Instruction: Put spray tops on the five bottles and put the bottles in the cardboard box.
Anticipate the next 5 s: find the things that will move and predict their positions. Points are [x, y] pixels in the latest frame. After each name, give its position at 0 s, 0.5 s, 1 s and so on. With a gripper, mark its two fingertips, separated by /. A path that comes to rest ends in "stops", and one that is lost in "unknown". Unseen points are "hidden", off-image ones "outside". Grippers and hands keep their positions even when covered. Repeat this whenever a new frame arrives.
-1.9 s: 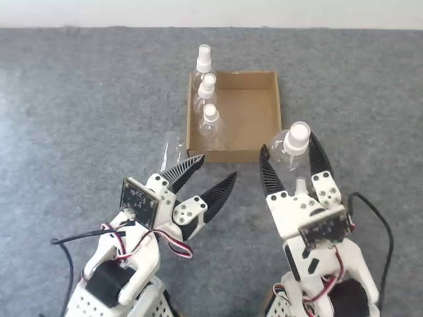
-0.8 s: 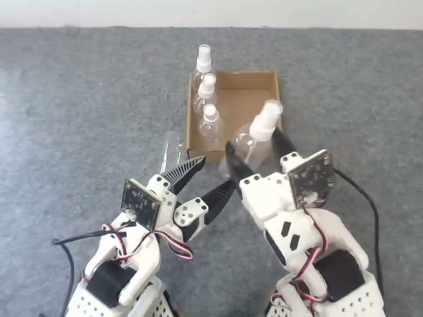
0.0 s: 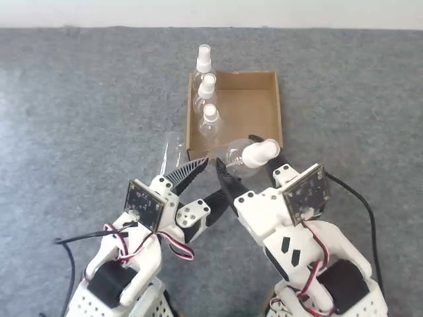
clear bottle with white spray top: [243, 157] [266, 143] [268, 129] [274, 122] [269, 105] [264, 87] hidden hidden hidden hidden hidden
left gripper: [208, 158]/[240, 178] [195, 151]/[229, 166] [145, 138]/[181, 139] [81, 140]/[114, 129] [60, 149]/[90, 132] [56, 153]/[85, 135] stops
right gripper: [217, 158]/[249, 135] [241, 139]/[276, 123] [244, 125]/[282, 115] [251, 116]/[290, 109] [249, 101]/[285, 94] [245, 85]/[278, 79] [245, 78]/[277, 73] [247, 78]/[277, 73] stops

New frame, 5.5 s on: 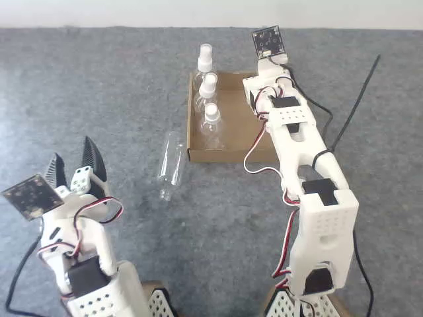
left gripper: [56, 153]/[87, 136] [56, 153]/[87, 136] [52, 154]/[83, 137] [50, 155]/[79, 138] [49, 155]/[79, 138] [49, 155]/[79, 138] [49, 155]/[79, 138] [36, 160]/[64, 139] [31, 162]/[58, 140] stops
right gripper: [250, 78]/[278, 74] [249, 84]/[278, 79] [250, 91]/[278, 86] [250, 95]/[279, 90] [251, 98]/[281, 93] [250, 103]/[281, 96] [249, 109]/[282, 100] [223, 139]/[256, 123] [191, 173]/[220, 151] [159, 175]/[187, 153] [152, 153]/[181, 137]

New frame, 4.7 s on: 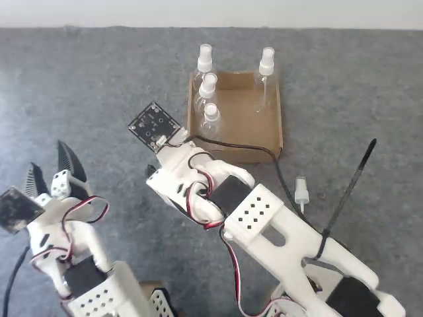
clear bottle without top: hidden [171, 165] [171, 165] [171, 166] [172, 166] [174, 176] [177, 197] [183, 214] [195, 221] [202, 223] [203, 223]
right gripper: [148, 167]/[177, 147] [155, 144]/[183, 130] [156, 141]/[184, 130] [156, 139]/[185, 131] [157, 136]/[186, 131] [161, 150]/[188, 141] [165, 176]/[192, 164] [172, 199]/[198, 187] [185, 216]/[210, 206] [194, 226]/[218, 220] [204, 215]/[228, 206]

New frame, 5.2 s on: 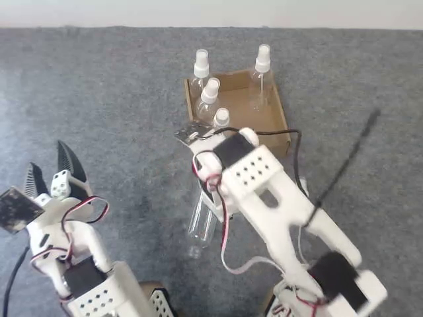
clear bottle without top: [204, 223] [204, 223] [204, 223] [206, 226] [215, 236] [220, 242] stops
right gripper: [208, 211]/[233, 200] [197, 198]/[223, 184] [180, 209]/[206, 192] [195, 208]/[218, 192] [216, 213]/[236, 198] [226, 217]/[245, 202] [224, 220]/[241, 201] [222, 225]/[237, 202] [222, 237]/[231, 211] [223, 248]/[226, 219] [218, 249]/[219, 218]

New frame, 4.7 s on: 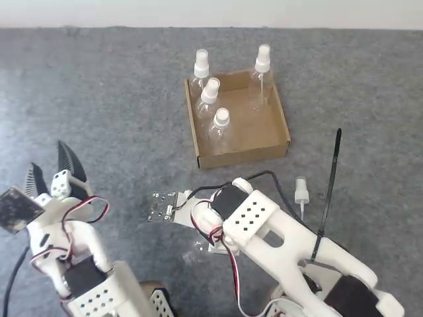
clear bottle without top: [219, 243] [219, 243] hidden hidden [218, 232] [219, 222] hidden hidden hidden hidden hidden
right gripper: [223, 248]/[226, 219] [215, 250]/[215, 218] [211, 259]/[208, 227] [217, 258]/[211, 228] [220, 252]/[215, 219] [222, 242]/[217, 210] [217, 243]/[212, 212] [210, 237]/[207, 208] [206, 235]/[204, 207] [204, 234]/[202, 207] [204, 232]/[204, 204]

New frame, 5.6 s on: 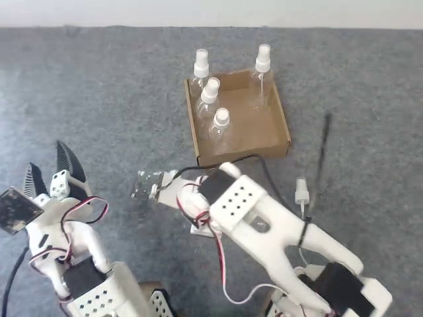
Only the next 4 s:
clear bottle without top: hidden hidden hidden hidden [327, 176] [363, 170] [389, 169] [400, 171] [401, 171]
left gripper: [30, 162]/[57, 140] [35, 160]/[62, 139] [42, 158]/[70, 138] [63, 152]/[92, 136] [117, 150]/[149, 146] [187, 161]/[216, 175] [237, 169]/[264, 189] [271, 174]/[293, 191] [291, 177]/[309, 189]
right gripper: [204, 228]/[207, 201] [206, 222]/[220, 194] [227, 207]/[251, 184] [269, 184]/[301, 170] [308, 169]/[344, 165] [345, 160]/[382, 163] [372, 157]/[408, 165] [385, 157]/[419, 168] [385, 157]/[420, 168]

